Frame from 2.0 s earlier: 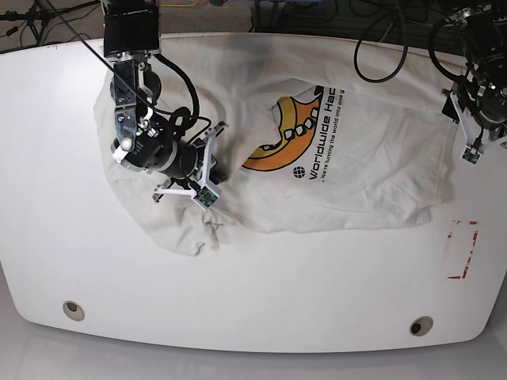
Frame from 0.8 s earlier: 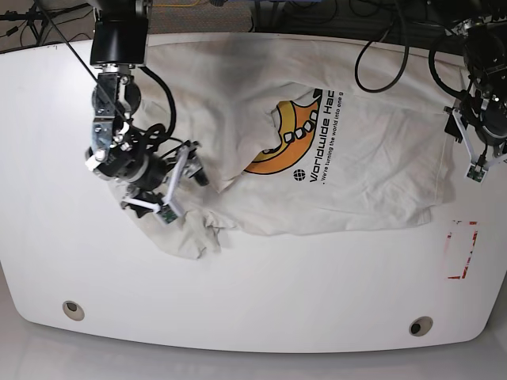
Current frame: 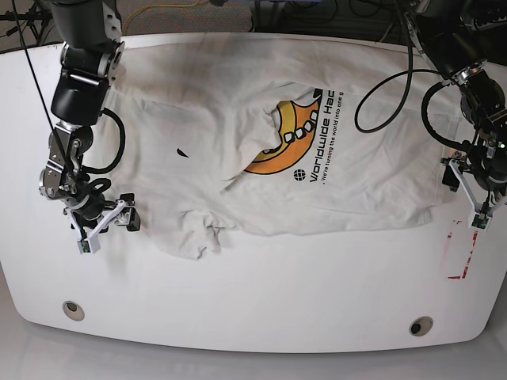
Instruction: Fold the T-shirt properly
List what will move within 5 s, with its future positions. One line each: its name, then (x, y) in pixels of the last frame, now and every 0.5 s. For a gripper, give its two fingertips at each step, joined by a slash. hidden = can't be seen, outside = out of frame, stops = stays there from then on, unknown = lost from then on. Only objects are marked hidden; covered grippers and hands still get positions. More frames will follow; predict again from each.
white printed T-shirt: (271, 139) (271, 139) (271, 139) (271, 139) (271, 139) (271, 139) (271, 139) (272, 139) (279, 140) (288, 147) (289, 151)
robot's left gripper: (488, 205)/(455, 194) (489, 205)/(455, 194) (490, 205)/(456, 194) (480, 220)/(448, 213) (463, 233)/(432, 236) (451, 223)/(416, 229) (441, 219)/(407, 225) (419, 224)/(406, 225) (413, 231)/(412, 231) (428, 249)/(426, 248) (422, 239)/(421, 238)
robot's right gripper: (136, 233)/(109, 233) (145, 220)/(118, 221) (154, 217)/(133, 218) (153, 216)/(152, 216) (155, 216)/(154, 216) (156, 216)/(155, 216) (156, 216)/(155, 216) (156, 216)/(155, 216) (156, 217)/(155, 217) (154, 219)/(153, 219) (152, 227)/(151, 227)

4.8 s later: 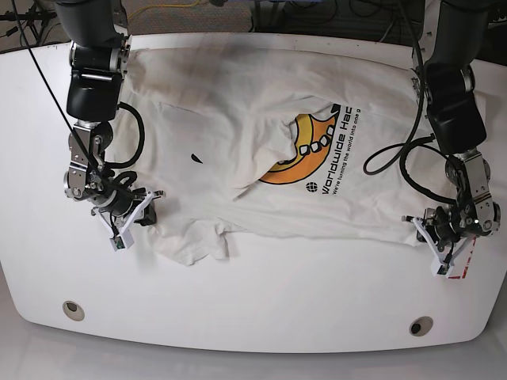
white printed T-shirt: (290, 149) (288, 154) (292, 146) (296, 139) (299, 132) (301, 122) (297, 111) (293, 105) (290, 101) stops
robot's left gripper: (422, 246)/(421, 245) (422, 244)/(421, 243) (429, 261)/(428, 261) (437, 240)/(436, 240) (448, 213)/(446, 212) (455, 188)/(454, 187) (460, 164)/(459, 163) (459, 143)/(456, 142) (472, 142)/(449, 128) (473, 167)/(448, 154) (472, 164)/(447, 151)
robot's right gripper: (153, 224)/(152, 225) (149, 240)/(148, 240) (144, 237)/(143, 237) (132, 212)/(131, 212) (136, 177)/(135, 177) (146, 144)/(145, 144) (141, 132)/(140, 133) (144, 118)/(143, 119) (156, 109)/(123, 122) (148, 131)/(114, 141) (149, 131)/(115, 142)

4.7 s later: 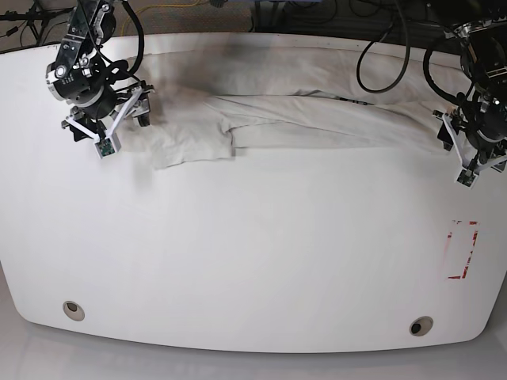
white printed T-shirt: (290, 101) (290, 101) (290, 101) (286, 117) (277, 147) stops
robot's left gripper: (473, 167)/(448, 154) (466, 149)/(442, 136) (446, 118)/(439, 114) (441, 125)/(434, 122) (423, 151)/(416, 149) (422, 154)/(411, 150) stops
robot's right gripper: (144, 127)/(110, 138) (161, 141)/(137, 148) (165, 117)/(157, 120) (157, 136)/(150, 138) (133, 169)/(127, 170) (125, 172)/(109, 176) (131, 209)/(101, 212) (141, 205)/(113, 206) (154, 207)/(130, 210) (143, 208)/(141, 209) (159, 200)/(157, 201)

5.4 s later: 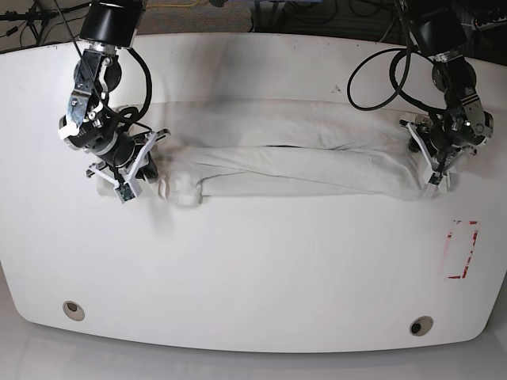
robot's left gripper: (424, 154)/(412, 150) (427, 154)/(414, 149) (426, 154)/(413, 149) (423, 154)/(411, 149) (424, 154)/(412, 149) (423, 154)/(411, 149) (423, 154)/(411, 149) (424, 154)/(411, 149) (423, 154)/(411, 149) (423, 157)/(411, 153) (422, 176)/(401, 169)
robot's right gripper: (153, 177)/(152, 178) (158, 155)/(156, 155) (164, 140)/(161, 141) (180, 115)/(147, 133) (152, 164)/(134, 172) (136, 145)/(123, 149) (121, 134)/(109, 138) (105, 156)/(91, 161) (131, 157)/(117, 162) (161, 144)/(149, 147) (161, 146)/(149, 149)

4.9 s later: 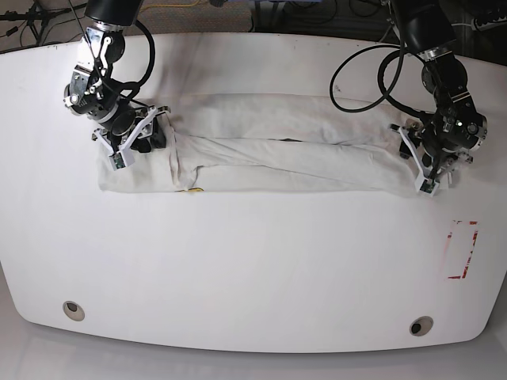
white printed T-shirt: (274, 145) (274, 145) (274, 145) (274, 145) (274, 145) (274, 145) (273, 145) (273, 146) (253, 147) (241, 149) (237, 149)
robot's left gripper: (421, 167)/(405, 161) (457, 180)/(428, 178) (484, 165)/(462, 170) (463, 168)/(444, 172) (455, 168)/(436, 173) (442, 167)/(436, 169) (435, 166)/(433, 166) (432, 184)/(429, 183) (365, 189)/(362, 186) (318, 181)/(315, 178) (308, 174)/(305, 171)

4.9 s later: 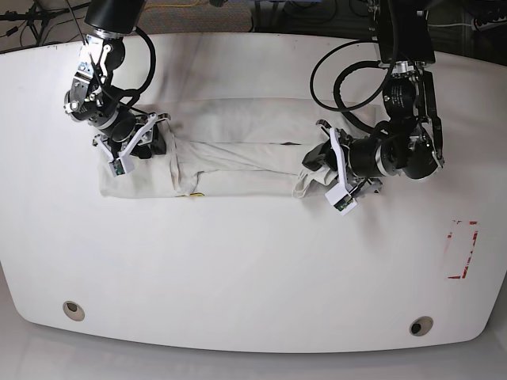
white printed T-shirt: (238, 149) (237, 149) (236, 149) (236, 149) (235, 149) (232, 149) (233, 150) (236, 152) (234, 152) (237, 152) (230, 158)
robot's left gripper: (308, 174)/(305, 171) (304, 183)/(299, 179) (280, 197)/(263, 180) (333, 196)/(319, 185) (347, 170)/(343, 167) (342, 169)/(337, 167) (348, 173)/(344, 171) (352, 175)/(348, 173) (352, 175)/(348, 173) (351, 176)/(347, 174) (341, 181)/(336, 179)
robot's right gripper: (161, 153)/(150, 156) (161, 153)/(149, 156) (161, 153)/(149, 156) (159, 154)/(147, 158) (149, 180)/(132, 186) (102, 190)/(62, 186) (94, 184)/(69, 172) (107, 174)/(87, 160) (151, 173)/(131, 167) (138, 162)/(136, 161) (121, 169)/(118, 170)

